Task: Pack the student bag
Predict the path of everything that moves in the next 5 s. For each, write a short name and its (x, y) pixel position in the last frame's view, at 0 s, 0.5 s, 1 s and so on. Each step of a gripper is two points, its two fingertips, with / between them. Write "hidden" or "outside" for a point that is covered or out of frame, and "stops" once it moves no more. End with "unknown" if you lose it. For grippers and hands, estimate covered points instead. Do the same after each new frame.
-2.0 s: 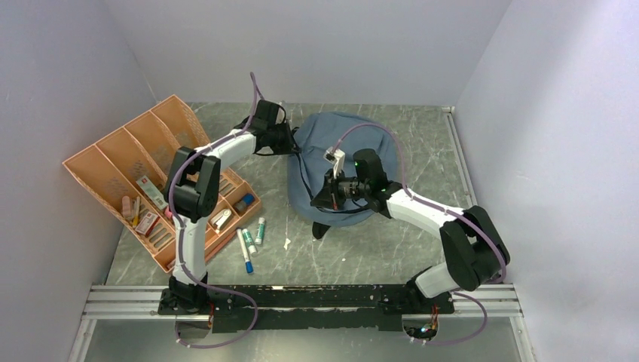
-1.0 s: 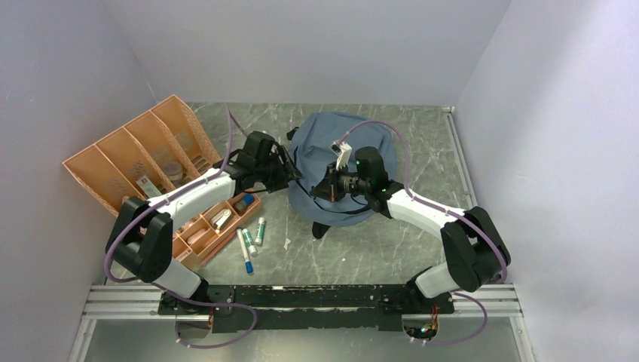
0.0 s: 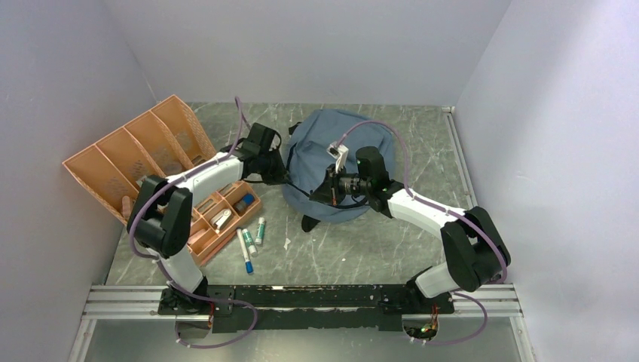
blue-grey backpack: (338, 166) (331, 158) (329, 156) (329, 156) (329, 156) (329, 156) (329, 156) (329, 156) (329, 157) (335, 157) (338, 158)
robot's left gripper: (289, 180)/(290, 180) (273, 162)/(273, 162) (269, 157)/(272, 156) (297, 147)/(307, 152) (314, 173)/(320, 188) (323, 193)/(323, 209) (323, 193)/(323, 199) (319, 200)/(319, 200) (317, 201)/(317, 201) (315, 205)/(315, 205) (318, 195)/(320, 202)
robot's right gripper: (310, 197)/(310, 197) (321, 195)/(321, 195) (340, 189)/(340, 189) (339, 188)/(339, 188) (340, 187)/(340, 187) (340, 188)/(340, 187) (340, 187)/(340, 187) (346, 180)/(346, 180) (358, 173)/(359, 173) (375, 164)/(375, 164) (379, 161)/(379, 161)

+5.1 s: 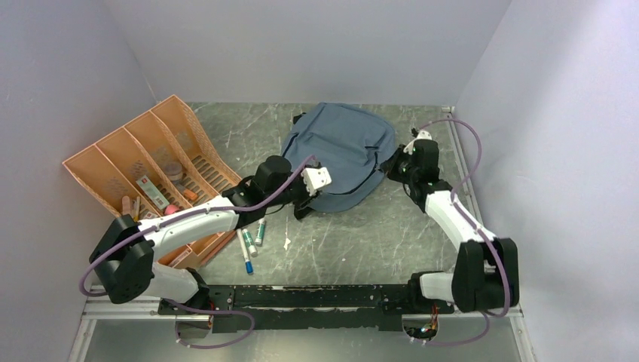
robot's left gripper: (319, 184)/(323, 194) (295, 158)/(313, 170) (268, 156)/(289, 159) (270, 159)/(291, 164) (317, 136)/(335, 148) (340, 137)/(356, 151) (340, 139)/(355, 153) (336, 145)/(351, 160) (334, 148)/(349, 162) stops
robot's right gripper: (383, 165)/(383, 165) (397, 171)/(405, 175) (385, 168)/(393, 171) (388, 160)/(396, 166) (385, 160)/(392, 167) (377, 154)/(386, 162) (373, 159)/(382, 166) (371, 161)/(382, 167) (380, 167)/(402, 179) (374, 162)/(388, 176) (373, 180)/(374, 180)

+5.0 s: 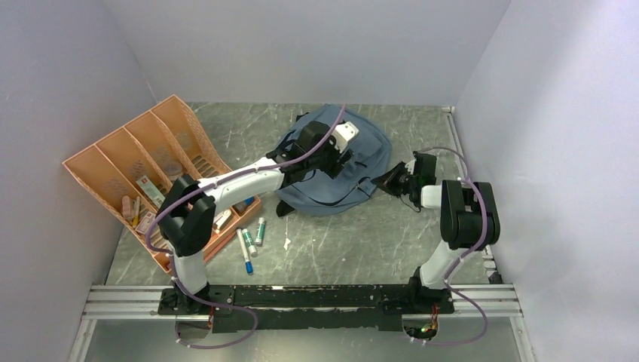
blue-grey backpack: (333, 161) (336, 171) (336, 174) (336, 174) (336, 174) (336, 175) (339, 177) (341, 179) stops
robot's left gripper: (330, 149)/(345, 165) (345, 158)/(350, 181) (371, 171)/(371, 191) (369, 175)/(367, 190) (368, 175)/(368, 181) (369, 176)/(369, 176) (359, 163)/(359, 163) (330, 142)/(330, 142) (319, 137)/(320, 138) (309, 129)/(319, 137) (311, 166)/(320, 173)
robot's right gripper: (373, 181)/(373, 181) (377, 190)/(378, 190) (378, 194)/(378, 194) (378, 193)/(378, 193) (378, 194)/(378, 194) (378, 194)/(378, 195) (383, 199)/(383, 199) (389, 202)/(389, 202) (392, 201)/(392, 201) (398, 181)/(406, 186) (376, 152)/(381, 153)

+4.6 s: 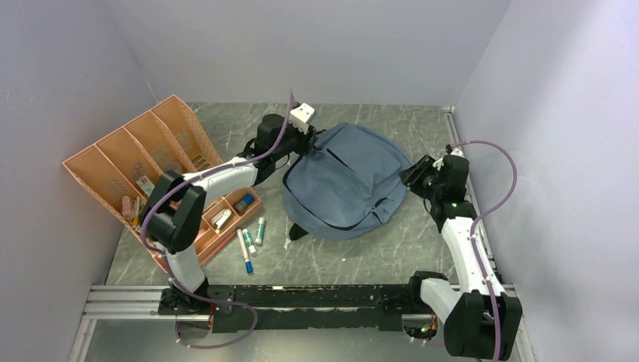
robot's left gripper: (308, 130)/(318, 138) (309, 178)/(318, 184) (305, 185)/(314, 191) stops
robot's right gripper: (401, 173)/(409, 179) (367, 149)/(370, 150) (343, 163)/(344, 163) (340, 170)/(353, 165) (343, 168)/(361, 158) (346, 156)/(360, 149) (353, 149)/(360, 145) (354, 142)/(366, 136) (345, 161)/(364, 151) (347, 163)/(367, 151) (359, 154)/(378, 142)

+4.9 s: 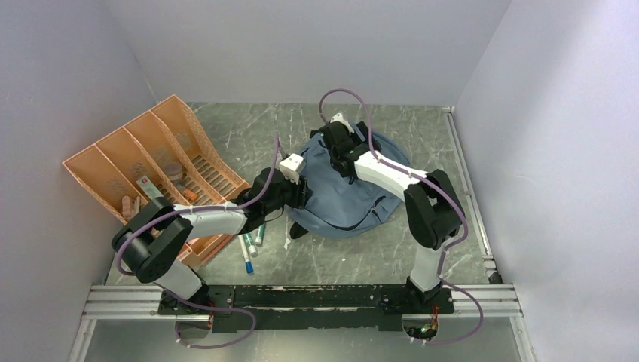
green and white glue stick: (261, 231) (261, 231) (261, 231) (261, 231) (261, 231) (261, 231) (261, 231) (261, 231) (267, 222) (276, 210) (285, 198)
robot's left gripper: (303, 186)/(313, 192) (303, 188)/(312, 193) (302, 188)/(312, 194) (302, 188)/(312, 193) (302, 188)/(312, 193) (289, 177)/(301, 180) (266, 193)/(279, 193) (252, 218)/(267, 216) (256, 225)/(270, 223) (264, 223)/(268, 223) (277, 199)/(281, 199)
robot's right gripper: (360, 155)/(379, 143) (352, 153)/(371, 141) (350, 167)/(367, 151) (358, 158)/(373, 144) (359, 148)/(364, 144) (361, 149)/(362, 149) (371, 149)/(372, 149) (369, 153)/(369, 153) (369, 155)/(369, 155) (374, 155)/(374, 155) (377, 160)/(378, 160)

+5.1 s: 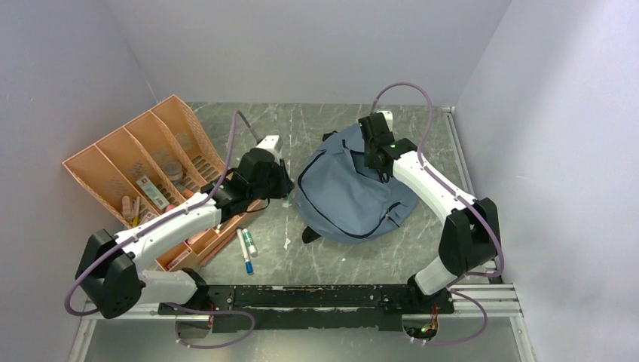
green and white glue stick: (288, 195) (328, 184) (358, 174) (364, 174) (367, 171) hidden hidden hidden hidden hidden hidden
robot's left gripper: (289, 185)/(293, 185) (336, 168)/(339, 167) (361, 164)/(363, 163) (367, 168)/(369, 167) (367, 163)/(370, 161) (366, 158)/(372, 153) (359, 159)/(367, 154) (324, 159)/(332, 158) (250, 201)/(265, 196) (238, 228)/(252, 223) (243, 239)/(256, 235)

